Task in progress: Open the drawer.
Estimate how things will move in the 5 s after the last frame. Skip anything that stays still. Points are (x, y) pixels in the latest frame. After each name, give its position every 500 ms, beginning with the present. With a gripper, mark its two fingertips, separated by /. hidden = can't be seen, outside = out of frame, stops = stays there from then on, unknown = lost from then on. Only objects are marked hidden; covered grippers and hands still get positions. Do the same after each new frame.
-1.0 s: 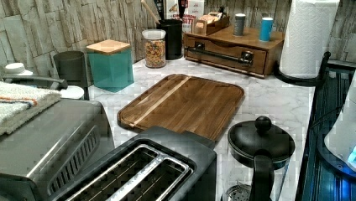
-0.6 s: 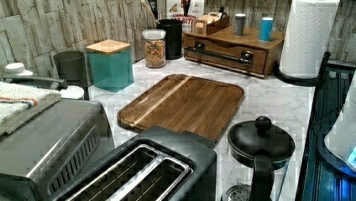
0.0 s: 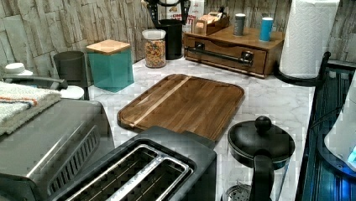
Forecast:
wooden drawer with black handle: (233, 49) (233, 49) (233, 49) (233, 49) (233, 49) (233, 49) (233, 49) (233, 49) (233, 49) (230, 51) (224, 55)
black robot gripper: (157, 27)/(184, 24) (168, 35)/(189, 36) (184, 43)/(202, 37) (191, 46)/(207, 39) (198, 48)/(213, 41) (202, 54)/(216, 46) (204, 61)/(217, 51) (203, 65)/(215, 55) (201, 69)/(214, 58) (196, 71)/(209, 60) (185, 76)/(200, 64)

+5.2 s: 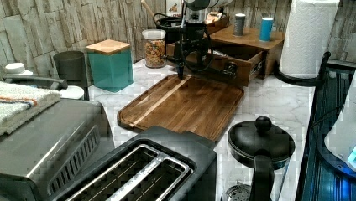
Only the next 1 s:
wooden drawer with black handle: (221, 57) (214, 60) (212, 61)
black robot gripper: (180, 79)/(195, 67) (170, 84)/(187, 71) (168, 85)/(185, 72)

